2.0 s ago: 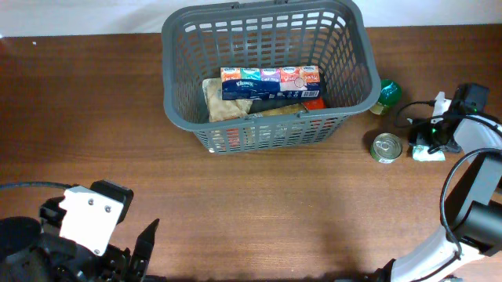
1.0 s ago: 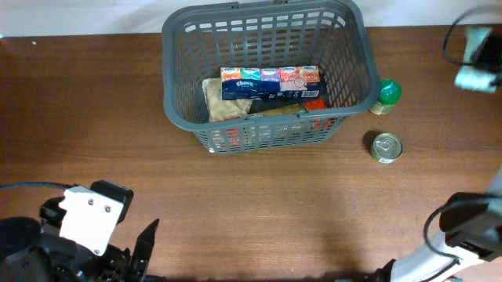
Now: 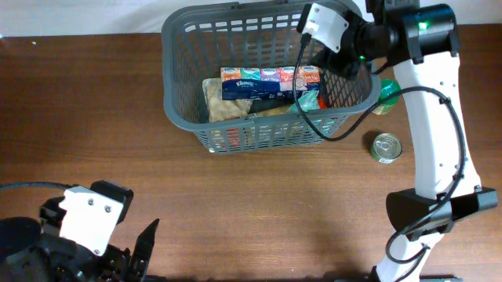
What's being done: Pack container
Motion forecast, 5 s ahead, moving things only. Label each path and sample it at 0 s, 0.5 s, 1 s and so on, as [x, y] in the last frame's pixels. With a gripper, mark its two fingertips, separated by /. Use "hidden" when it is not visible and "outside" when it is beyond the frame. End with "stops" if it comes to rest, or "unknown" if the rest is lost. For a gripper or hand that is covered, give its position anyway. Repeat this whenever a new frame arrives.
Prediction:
jar with green lid: [385, 96] [385, 96] [385, 96] [385, 96] [385, 96] [386, 95] [390, 86] [394, 78] [397, 53] [344, 37] [305, 44]
robot's right gripper: [311, 59]/[317, 43] [385, 14]/outside [431, 64]/[472, 66] [374, 82]/[408, 79] [368, 90]/[401, 89] [367, 94]/[396, 94] [372, 93]/[391, 94] [373, 92]/[392, 94] [417, 27]/[439, 32] outside [285, 45]/[306, 40]

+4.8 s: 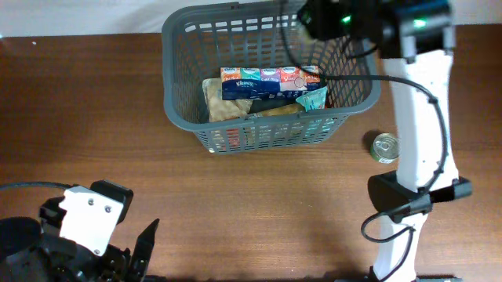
jar with green lid: [311, 27] [295, 69] [294, 83] [291, 93] stops
robot's right gripper: [300, 18]/[324, 12] [283, 62]/[303, 58] [277, 70]/[309, 64] [347, 19]/[395, 17] [403, 32]/[454, 38] [394, 111]/[438, 122] [371, 146]/[408, 156] [365, 145]/[400, 155] [363, 144]/[396, 153] [369, 143]/[396, 151] [371, 143]/[394, 150]

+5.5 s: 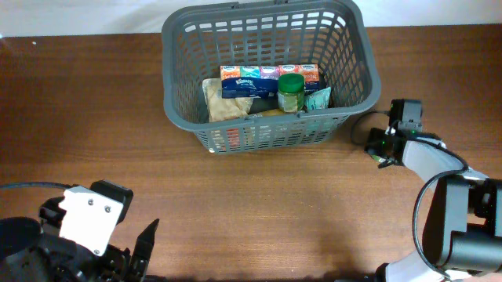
small tin can: [383, 147] [404, 98] [415, 66] [378, 39] [301, 44] [273, 80] [264, 94] [262, 100] stops
robot's right gripper: [372, 143]/[395, 150] [386, 105]/[410, 112] [415, 57]/[441, 65] [372, 3]/[400, 7] [279, 48]/[305, 45] [261, 77]/[284, 73] [258, 70]/[297, 62] [313, 77]/[365, 66] [378, 192]/[432, 183] [383, 259]/[429, 258] [380, 235]/[424, 233]

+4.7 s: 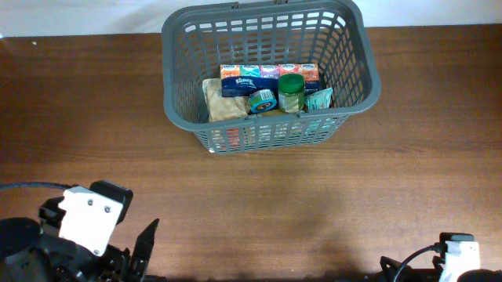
robot's left gripper: [97, 198]/[156, 222] [97, 198]/[156, 222] [97, 198]/[156, 222] [97, 198]/[156, 222] [97, 198]/[156, 222] [95, 198]/[155, 221] [124, 127]/[176, 142] [160, 182]/[199, 191] [176, 189]/[213, 201] stops
robot's right gripper: [383, 259]/[429, 259] [381, 203]/[424, 201] [354, 182]/[393, 186] [342, 184]/[379, 187] stops

